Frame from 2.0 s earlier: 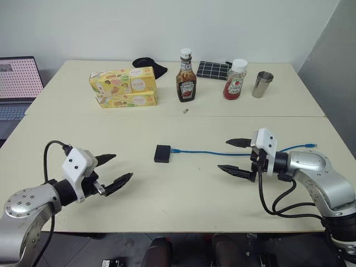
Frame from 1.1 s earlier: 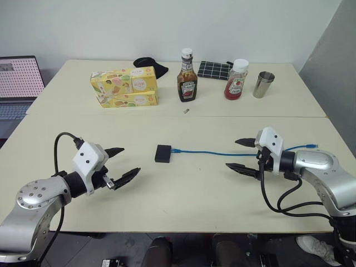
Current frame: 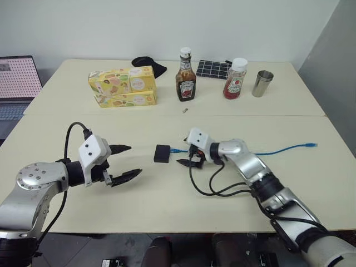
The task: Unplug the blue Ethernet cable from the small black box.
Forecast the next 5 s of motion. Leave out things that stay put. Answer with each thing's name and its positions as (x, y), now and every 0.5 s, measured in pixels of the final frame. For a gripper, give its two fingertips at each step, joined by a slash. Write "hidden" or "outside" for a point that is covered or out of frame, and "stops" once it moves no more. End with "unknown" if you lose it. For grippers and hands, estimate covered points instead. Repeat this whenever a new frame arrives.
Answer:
small black box: (162, 154) (163, 153) (167, 150) (161, 153) (160, 153) (161, 155) (170, 167) (168, 167) (166, 169) (165, 172) (167, 178)
blue Ethernet cable: (244, 154) (244, 155) (246, 155) (240, 151) (240, 150) (240, 150) (248, 159) (247, 157) (246, 157) (245, 159) (246, 163)
left gripper: (131, 147)/(142, 170) (130, 152)/(141, 174) (131, 152)/(143, 168) (153, 151)/(159, 161) (155, 152)/(160, 158) (157, 155)/(161, 159) (166, 165)/(169, 171) (164, 165)/(167, 172) (163, 166)/(166, 174) (162, 169)/(165, 177) (164, 174)/(166, 182)
right gripper: (184, 140)/(176, 161) (178, 145)/(175, 155) (181, 144)/(181, 148) (175, 142)/(176, 147) (174, 140)/(175, 146) (174, 140)/(175, 151) (191, 137)/(189, 165) (184, 150)/(179, 171) (180, 158)/(177, 170) (180, 165)/(179, 170) (183, 170)/(182, 175)

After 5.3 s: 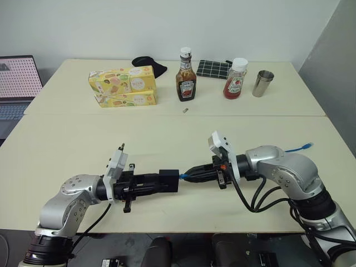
small black box: (169, 181) (171, 178) (174, 175) (177, 172) (177, 170) (177, 169) (176, 171) (171, 173) (164, 170) (141, 149) (119, 127)
blue Ethernet cable: (246, 165) (248, 163) (250, 162) (252, 160) (252, 159) (252, 159) (253, 160) (256, 160) (260, 156) (253, 157) (246, 158)
left gripper: (165, 177)/(167, 185) (168, 175)/(171, 183) (171, 172)/(174, 180) (174, 169)/(177, 176) (173, 166)/(176, 174) (173, 166)/(177, 173) (172, 168)/(175, 175) (167, 170)/(170, 177) (160, 167)/(163, 174) (137, 147)/(143, 153) (114, 127)/(122, 132)
right gripper: (185, 174)/(184, 179) (186, 170)/(185, 177) (187, 165)/(186, 176) (188, 161)/(186, 174) (189, 160)/(187, 170) (190, 160)/(187, 167) (194, 161)/(192, 166) (204, 153)/(202, 157) (225, 129)/(224, 132) (211, 130)/(206, 143) (196, 132)/(188, 155)

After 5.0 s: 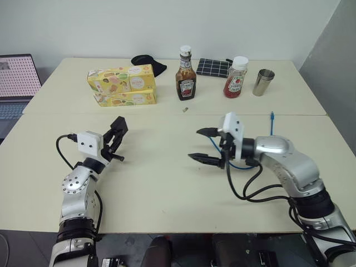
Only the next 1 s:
small black box: (119, 127) (115, 133) (113, 137)
left gripper: (114, 127)/(122, 132) (107, 138)/(122, 142) (104, 151)/(122, 155)
right gripper: (196, 132)/(188, 155) (192, 138)/(185, 162) (193, 141)/(186, 165)

